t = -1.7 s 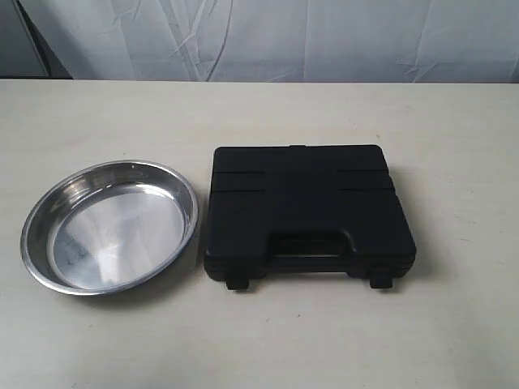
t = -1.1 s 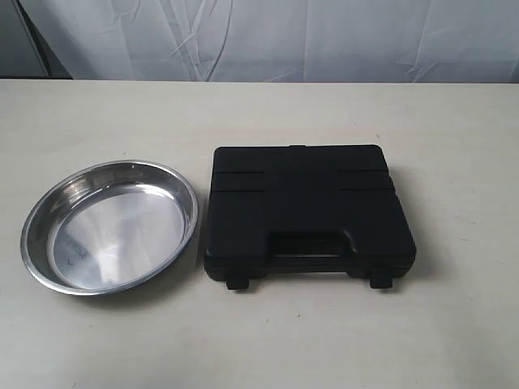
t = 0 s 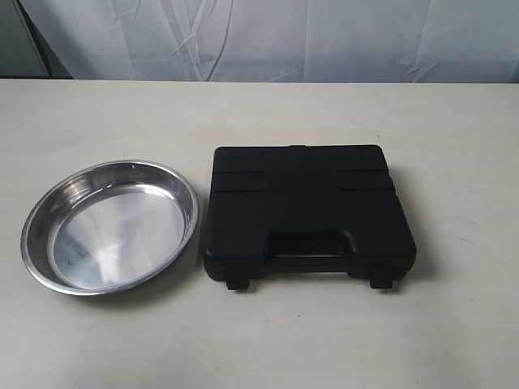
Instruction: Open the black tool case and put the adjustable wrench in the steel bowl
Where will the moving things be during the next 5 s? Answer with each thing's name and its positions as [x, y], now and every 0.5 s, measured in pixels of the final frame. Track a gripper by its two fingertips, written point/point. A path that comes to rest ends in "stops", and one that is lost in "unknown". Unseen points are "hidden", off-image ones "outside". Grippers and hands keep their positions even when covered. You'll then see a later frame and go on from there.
robot's right gripper: outside [448, 202]/[483, 203] [399, 280]/[436, 282] [385, 271]/[420, 276] [352, 272]/[381, 277] [369, 271]/[398, 273] [359, 258]/[388, 260] [354, 217]/[380, 207] [300, 249]/[311, 216] [304, 248]/[312, 214] [303, 254]/[310, 220]

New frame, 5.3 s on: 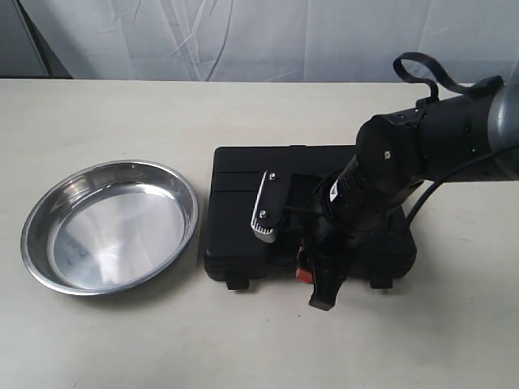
robot's right gripper: [302, 275]/[308, 240] [299, 272]/[305, 238] [306, 271]/[309, 237] [311, 274]/[313, 239] [313, 278]/[315, 243] [315, 284]/[316, 249] [315, 284]/[316, 249] [316, 273]/[316, 257] [316, 268]/[316, 253] [315, 260]/[316, 245] [309, 243]/[310, 228]

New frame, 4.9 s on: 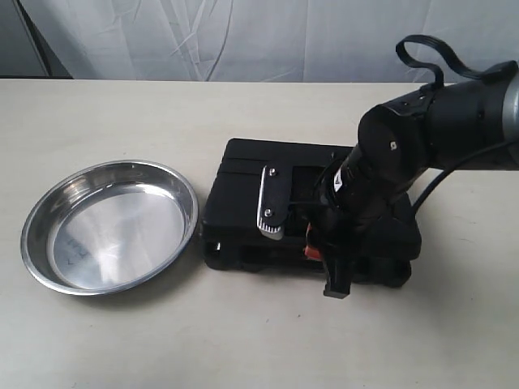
black tool case: [311, 211] [298, 178] [286, 145] [282, 132] [282, 154] stops
robot's right gripper: [312, 254]/[313, 238] [309, 196]/[310, 181] [291, 79]/[291, 69] outside outside outside [364, 90]/[364, 90] [316, 149]/[316, 149] [222, 123]/[222, 123] [245, 66]/[245, 66] [248, 112]/[248, 112]

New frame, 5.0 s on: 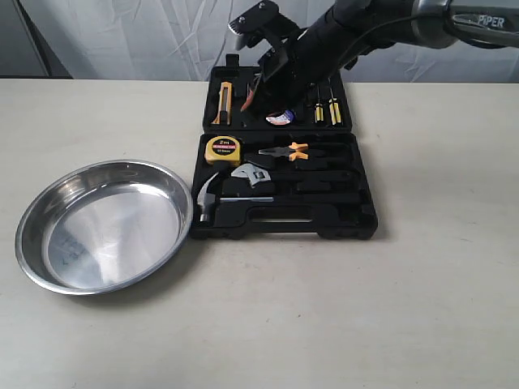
robot's right gripper: [248, 112]/[248, 112] [252, 77]/[252, 77] [322, 104]/[322, 104] [345, 140]/[345, 140] [257, 160]/[257, 160] [248, 138]/[248, 138] [281, 150]/[281, 150] [284, 157]/[291, 137] [290, 176]/[291, 155] [287, 177]/[286, 156] [281, 180]/[281, 159]

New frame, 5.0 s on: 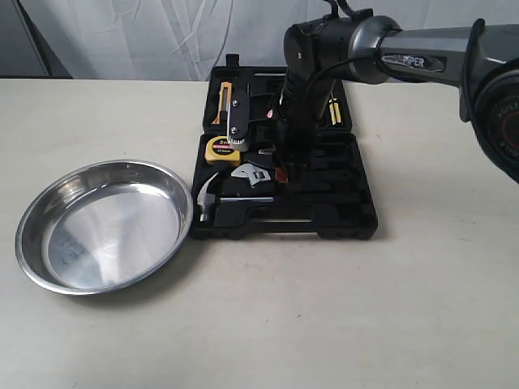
adjustable wrench: [290, 176] [290, 176] [290, 176] [290, 175] [291, 173] [291, 172] [290, 166] [285, 160] [281, 156] [250, 155] [140, 168]
robot's right gripper: [281, 180]/[281, 159] [279, 177]/[279, 156] [279, 181]/[279, 161] [281, 190]/[280, 170] [281, 186]/[281, 173] [283, 181]/[283, 168] [284, 174]/[284, 160] [275, 170]/[276, 157] [272, 165]/[274, 152] [237, 163]/[240, 149] [120, 174]/[126, 157]

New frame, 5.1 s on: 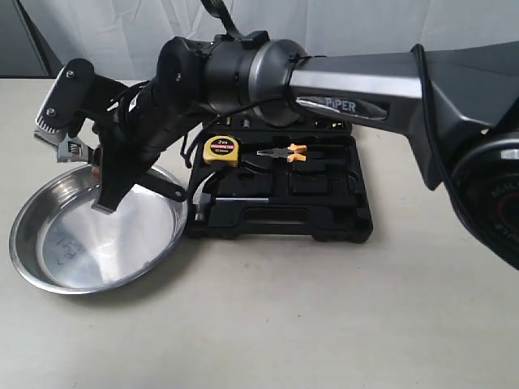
adjustable wrench: [118, 170] [105, 197] [104, 215] [104, 233] stops
robot's right gripper: [99, 173]/[106, 156] [81, 197]/[91, 181] [82, 211]/[92, 195] [69, 192]/[81, 173] [124, 112]/[124, 112] [241, 129]/[241, 129] [319, 169]/[319, 169] [322, 163]/[323, 163] [492, 81]/[492, 81] outside outside

